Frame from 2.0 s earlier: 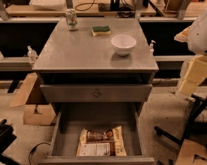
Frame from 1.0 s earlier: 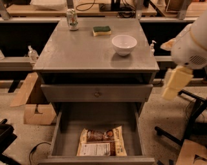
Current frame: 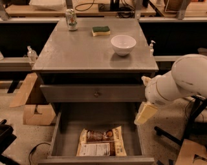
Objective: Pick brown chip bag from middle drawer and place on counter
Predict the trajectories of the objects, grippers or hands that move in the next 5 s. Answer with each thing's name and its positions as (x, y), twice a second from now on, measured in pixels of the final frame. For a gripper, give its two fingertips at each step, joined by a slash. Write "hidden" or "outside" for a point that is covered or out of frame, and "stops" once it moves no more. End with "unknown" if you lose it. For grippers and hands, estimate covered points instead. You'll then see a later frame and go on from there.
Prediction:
robot gripper with yellow fingers: (137, 123)/(142, 78) (130, 129)/(135, 85) (122, 134)/(128, 93) (114, 139)/(120, 101) (109, 142)/(114, 105) (100, 148)/(105, 114) (94, 153)/(99, 121) (93, 154)/(98, 124) (96, 151)/(100, 123) (98, 150)/(103, 122) (99, 153)/(104, 126)

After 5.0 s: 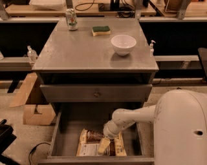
brown chip bag: (101, 144) (101, 144) (100, 144) (100, 144) (100, 144) (100, 144) (100, 144) (106, 140) (112, 130) (113, 123) (115, 113)
robot gripper with yellow fingers: (99, 153)/(104, 126) (99, 153)/(103, 132) (98, 151)/(102, 138) (98, 150)/(101, 141) (98, 150)/(101, 141) (98, 150)/(101, 141) (98, 150)/(101, 141) (103, 145)/(107, 137) (108, 134)/(111, 126) (109, 127)/(112, 119) (110, 118)/(113, 110)

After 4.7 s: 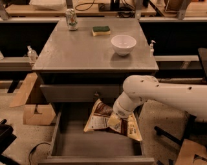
brown chip bag: (114, 120) (115, 110) (115, 93) (111, 73) (107, 51) (103, 49) (95, 43) (86, 37) (80, 33) (79, 35) (78, 36)
robot gripper with yellow fingers: (109, 125)/(113, 117) (110, 115)/(113, 106) (109, 98)/(112, 90) (105, 78)/(108, 69) (101, 56)/(104, 47) (98, 54)/(102, 45) (90, 47)/(94, 39) (82, 40)/(86, 33) (76, 36)/(80, 29) (74, 38)/(79, 31) (73, 39)/(78, 32)

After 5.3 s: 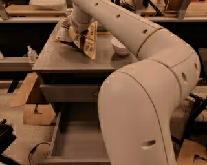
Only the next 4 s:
robot gripper with yellow fingers: (72, 39)/(77, 33) (72, 40)/(77, 34) (67, 43)/(81, 30) (63, 46)/(86, 28) (62, 41)/(89, 22) (64, 30)/(89, 12) (66, 26)/(90, 8) (76, 22)/(98, 4) (86, 17)/(107, 1)

